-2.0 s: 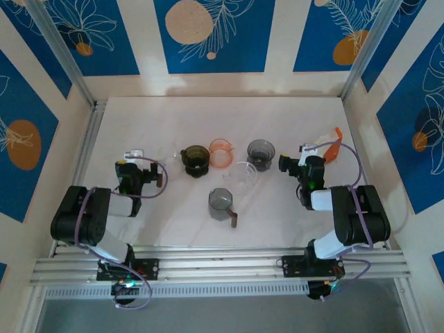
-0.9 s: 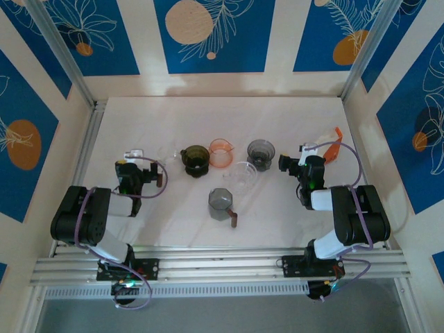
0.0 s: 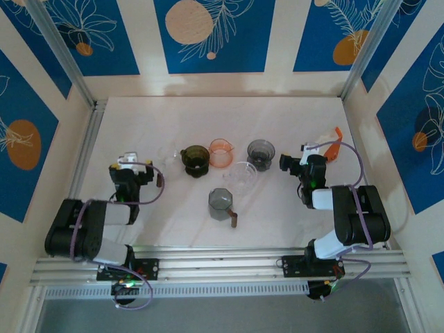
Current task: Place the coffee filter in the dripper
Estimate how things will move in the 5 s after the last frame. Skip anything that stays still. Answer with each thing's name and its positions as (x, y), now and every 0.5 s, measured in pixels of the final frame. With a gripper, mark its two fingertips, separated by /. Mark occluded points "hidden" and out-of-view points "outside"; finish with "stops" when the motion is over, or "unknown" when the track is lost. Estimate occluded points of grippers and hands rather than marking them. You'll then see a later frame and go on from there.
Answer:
grey translucent dripper: (261, 155) (261, 155) (261, 155) (261, 155) (261, 155) (261, 153) (271, 137) (232, 171) (222, 194) stops
robot's left gripper: (121, 163)/(146, 161) (102, 146)/(124, 132) (125, 137)/(138, 125) (168, 155)/(181, 150) (168, 165)/(181, 161) (168, 168)/(181, 164) (167, 169)/(184, 163) (162, 166)/(179, 161) stops
robot's right gripper: (286, 154)/(309, 156) (307, 128)/(327, 141) (285, 140)/(303, 151) (268, 154)/(286, 160) (270, 151)/(281, 155) (272, 152)/(273, 152) (284, 137)/(285, 138) (245, 166)/(246, 166) (234, 186)/(234, 186) (232, 184)/(233, 184) (230, 184)/(232, 183)

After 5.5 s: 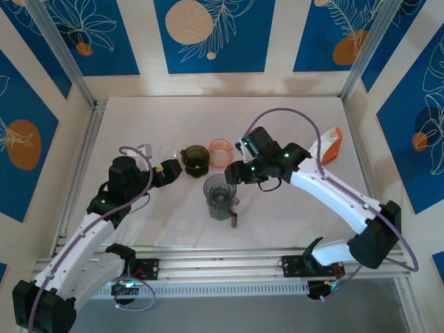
orange and white filter package: (325, 148) (325, 148) (325, 148) (323, 148) (321, 148) (302, 143) (271, 132) (266, 132) stops
robot's left gripper: (163, 169)/(180, 164) (166, 171)/(182, 166) (167, 172)/(184, 167) (168, 173)/(185, 168) (169, 173)/(185, 167) stops
robot's right gripper: (228, 178)/(242, 176) (291, 140)/(305, 147) (322, 149)/(330, 155) (326, 149)/(332, 153) (328, 151)/(329, 152) (308, 139)/(309, 139) (278, 130)/(278, 130) (273, 131)/(276, 131) (275, 123)/(283, 123) (266, 128)/(271, 129) (265, 125)/(270, 127)

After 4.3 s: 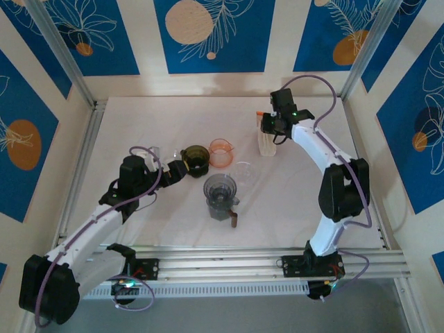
white paper coffee filter: hidden hidden hidden hidden hidden hidden (271, 136) (279, 137) (282, 137) (255, 160) (231, 181)
robot's right gripper: (266, 125)/(272, 126) (266, 125)/(271, 126) (265, 126)/(270, 127) (265, 126)/(270, 127) (268, 127)/(268, 127) (270, 125)/(270, 125) (273, 123)/(274, 123) (283, 129)/(283, 129) (289, 122)/(290, 122) (252, 150)/(252, 150) (230, 180)/(230, 180)

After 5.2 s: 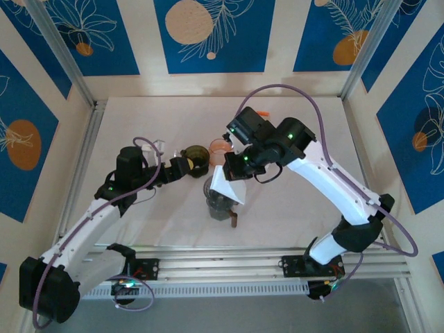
robot's left gripper: (179, 170)/(192, 164) (181, 170)/(193, 165) (182, 171)/(194, 165) (188, 173)/(198, 170) (200, 182)/(211, 183) (197, 188)/(208, 190) (197, 185)/(209, 187) (197, 187)/(207, 188) (196, 189)/(207, 190) (197, 188)/(207, 189) (196, 186)/(209, 187)
robot's right gripper: (228, 176)/(228, 176) (217, 177)/(217, 177) (213, 185)/(213, 185) (215, 176)/(228, 171) (228, 181)/(237, 178) (234, 182)/(240, 180) (234, 184)/(238, 183) (226, 182)/(240, 176) (221, 189)/(234, 183) (222, 194)/(234, 188) (222, 195)/(234, 190)

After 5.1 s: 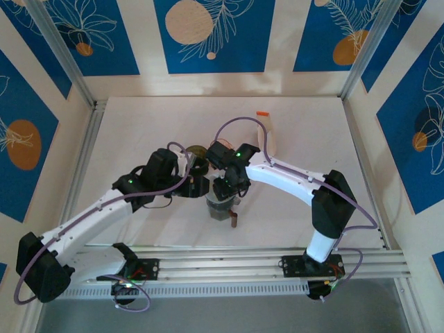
clear glass cup with wooden handle: hidden hidden hidden hidden hidden hidden (168, 165) (169, 163) (172, 158) (175, 155) (175, 155)
robot's left gripper: (196, 185)/(210, 186) (197, 187)/(208, 187) (197, 187)/(208, 188) (196, 187)/(209, 188) (194, 184)/(210, 185) (177, 170)/(194, 168) (153, 165)/(169, 157) (157, 160)/(172, 152) (167, 147)/(178, 140) (162, 135)/(175, 126) (153, 133)/(167, 122)
robot's right gripper: (222, 195)/(234, 190) (222, 195)/(234, 190) (221, 191)/(234, 185) (227, 172)/(242, 167) (238, 168)/(253, 163) (259, 169)/(274, 168) (259, 181)/(273, 181) (261, 180)/(274, 180) (263, 183)/(276, 184) (254, 204)/(265, 205) (243, 211)/(249, 211)

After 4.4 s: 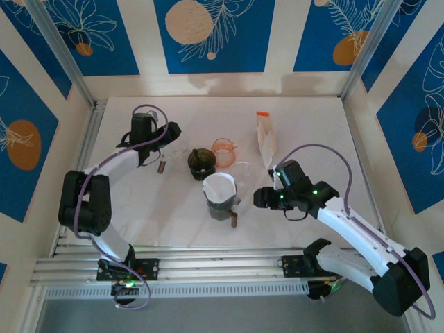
grey translucent dripper: (221, 191) (219, 191) (217, 191) (209, 188) (190, 181) (171, 171) (153, 167) (148, 166) stops
grey pot with wooden handle: (221, 205) (220, 205) (218, 205) (211, 203) (193, 195) (174, 186) (157, 182) (153, 181) stops
white paper coffee filter: (219, 188) (217, 187) (215, 186) (208, 184) (189, 176) (170, 166) (151, 160) (146, 160) (145, 160) hidden (144, 160)
robot's left gripper: (165, 137)/(177, 129) (155, 133)/(169, 123) (149, 132)/(163, 123) (146, 137)/(160, 127) (134, 136)/(150, 127) (129, 139)/(147, 130) (128, 138)/(146, 129) (129, 138)/(147, 129) (137, 134)/(152, 127) (187, 147)/(203, 147) (206, 150)/(222, 153)
robot's right gripper: (256, 199)/(268, 200) (245, 210)/(252, 210) (235, 213)/(240, 213) (225, 210)/(230, 210) (206, 204)/(211, 203) (184, 196)/(188, 196) (164, 192)/(168, 191) (162, 196)/(168, 194) (177, 201)/(186, 198) (217, 180)/(228, 178) (245, 180)/(257, 179)

